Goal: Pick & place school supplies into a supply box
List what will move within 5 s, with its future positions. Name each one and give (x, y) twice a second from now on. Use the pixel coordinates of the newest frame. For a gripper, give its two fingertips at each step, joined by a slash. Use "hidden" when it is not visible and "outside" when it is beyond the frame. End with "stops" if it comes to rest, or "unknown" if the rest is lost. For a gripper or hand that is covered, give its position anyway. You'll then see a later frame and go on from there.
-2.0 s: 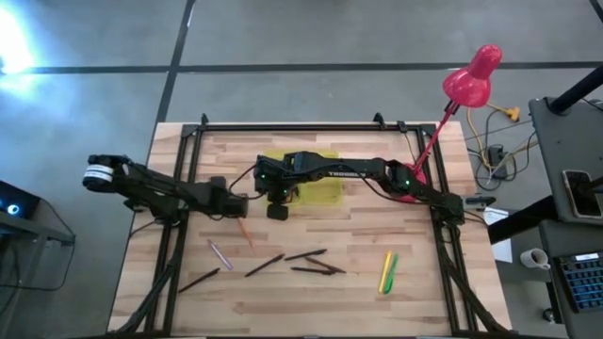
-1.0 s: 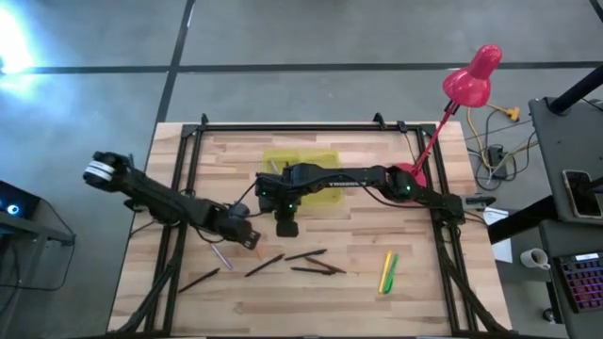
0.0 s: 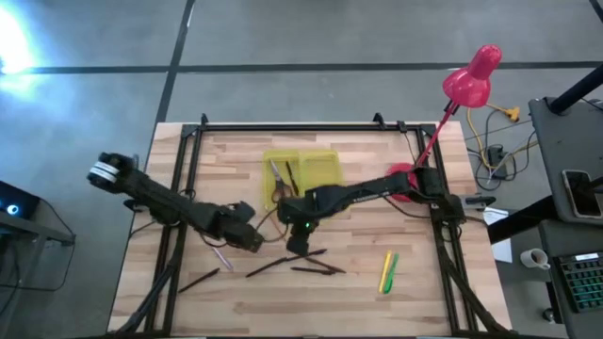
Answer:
orange pencil: (279, 229) (279, 229) (279, 229) (274, 228) (256, 229) (250, 231) (246, 233) (242, 235) (240, 237) (240, 238) (244, 241)
robot's left gripper: (251, 229)/(252, 230) (250, 231)/(250, 231) (249, 232)/(249, 232) (250, 237)/(250, 237) (259, 243)/(259, 243) (268, 246)/(268, 246) (268, 229)/(268, 229) (261, 222)/(261, 222) (259, 229)/(259, 229) (234, 233)/(234, 233) (245, 248)/(245, 248)
robot's right gripper: (293, 238)/(293, 238) (291, 246)/(291, 246) (286, 217)/(286, 217) (279, 227)/(279, 227) (268, 236)/(268, 236) (272, 244)/(272, 244) (272, 258)/(272, 258) (265, 261)/(265, 260) (259, 260)/(259, 259) stops

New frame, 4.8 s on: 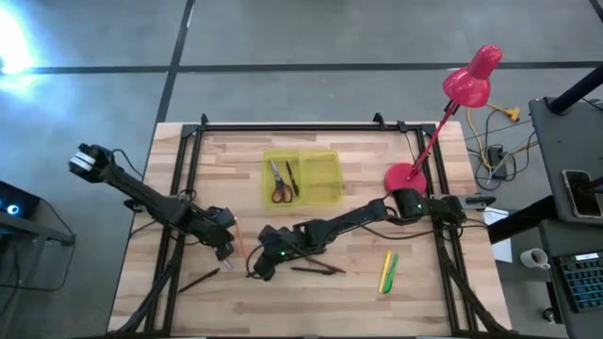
orange pencil: (240, 238) (251, 245) (255, 246) (255, 244) (255, 243) (254, 244) stops
black pen: (266, 266) (266, 266) (272, 279) stops
robot's left gripper: (234, 240)/(234, 240) (254, 253)/(254, 253) (251, 248)/(251, 248) (247, 221)/(247, 221) (247, 220)/(247, 220) (244, 224)/(244, 224) (240, 234)/(240, 234) (238, 241)/(238, 241) stops
robot's right gripper: (258, 260)/(258, 260) (263, 260)/(263, 260) (271, 269)/(271, 269) (266, 271)/(266, 270) (264, 272)/(264, 271) (263, 267)/(263, 267) (265, 261)/(265, 261) (268, 256)/(268, 256) (276, 253)/(276, 253) stops

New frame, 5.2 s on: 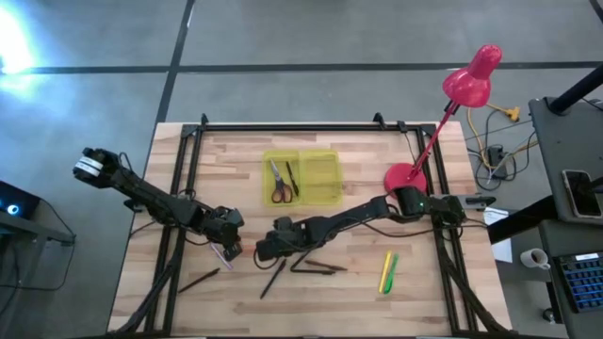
robot's left gripper: (239, 241)/(239, 241) (239, 241)/(239, 241) (239, 240)/(239, 240) (240, 240)/(240, 240) (232, 246)/(232, 252) stops

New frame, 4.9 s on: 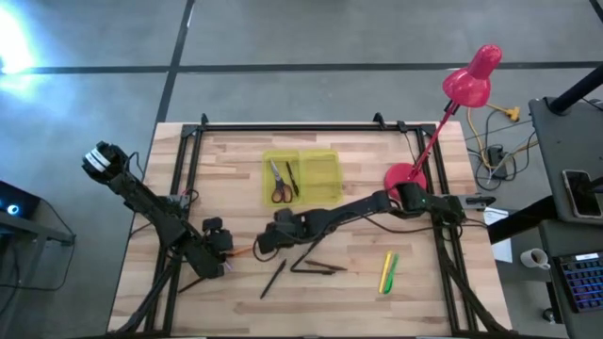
orange pencil: (240, 250) (240, 250) (241, 249) (243, 248) (243, 248) (249, 217) (268, 183) (284, 178) (287, 184) stops
robot's left gripper: (232, 249)/(233, 255) (232, 249)/(233, 255) (232, 249)/(233, 255) (233, 251)/(233, 255) (233, 250)/(233, 250) (244, 230)/(244, 230) (267, 188)/(267, 188) (281, 194)/(281, 193) (281, 200)/(282, 200) (280, 194)/(285, 194) (285, 198)/(292, 201)
robot's right gripper: (274, 241)/(274, 241) (275, 240)/(275, 240) (277, 240)/(277, 240) (276, 241)/(276, 240) (278, 240)/(278, 240) (325, 192)/(325, 192) (332, 198)/(332, 198) (332, 199)/(333, 199) (334, 198)/(334, 198) (334, 194)/(334, 194) (335, 191)/(335, 191)

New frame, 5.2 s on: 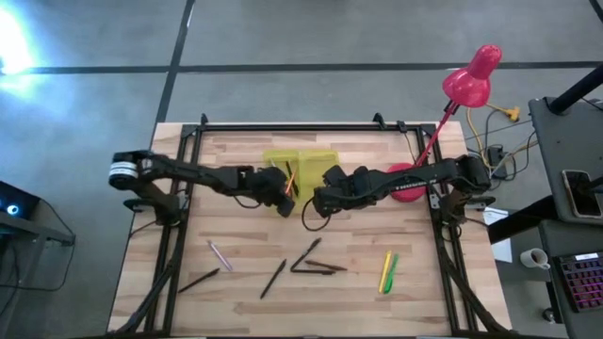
black pen: (306, 253) (306, 253) (306, 253) (306, 253) (305, 253) (299, 226) (293, 199) (289, 182) stops
robot's left gripper: (286, 200)/(292, 204) (286, 187)/(291, 192) (255, 207)/(259, 210) (250, 224)/(252, 227) (250, 224)/(252, 228) (249, 224)/(251, 228) (238, 226)/(241, 230) (221, 253)/(221, 259) (221, 247)/(218, 256) (218, 249)/(217, 253) (259, 216)/(260, 216)
robot's right gripper: (335, 188)/(335, 188) (335, 191)/(335, 191) (329, 234)/(328, 231) (316, 250)/(310, 239) (312, 255)/(310, 247) (306, 244)/(306, 243) (281, 182)/(283, 182) (277, 190)/(284, 185) (275, 208)/(283, 195) (282, 202)/(289, 190) (322, 169)/(331, 160)

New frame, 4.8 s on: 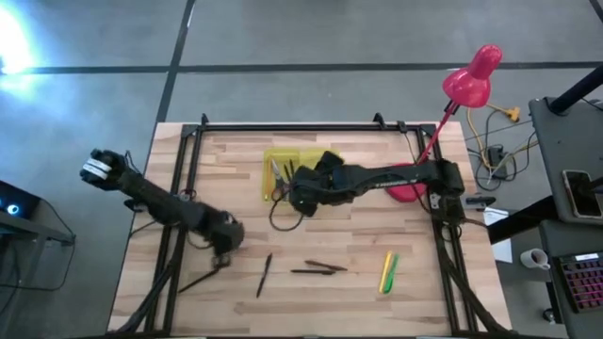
lavender pen: hidden (269, 175) (281, 178) (292, 181) stops
yellow pen: (384, 271) (384, 271) (384, 271) (384, 271) hidden hidden hidden hidden (279, 182) stops
robot's left gripper: (231, 246)/(231, 247) (270, 178)/(270, 178) (287, 180)/(292, 180) (281, 181)/(285, 184) (269, 200)/(272, 202) (269, 205)/(273, 207) (257, 220)/(261, 222) (246, 221)/(249, 223) (244, 227)/(246, 230) (243, 229)/(245, 233) (217, 259)/(219, 263)
robot's right gripper: (306, 183)/(313, 172) (331, 159)/(341, 151) (339, 202)/(343, 190) (384, 255)/(376, 244) (387, 269)/(380, 258) (384, 266)/(380, 261) (324, 219)/(324, 218) (278, 184)/(280, 184) (287, 179)/(293, 174) (347, 235)/(346, 226) (372, 266)/(372, 254)

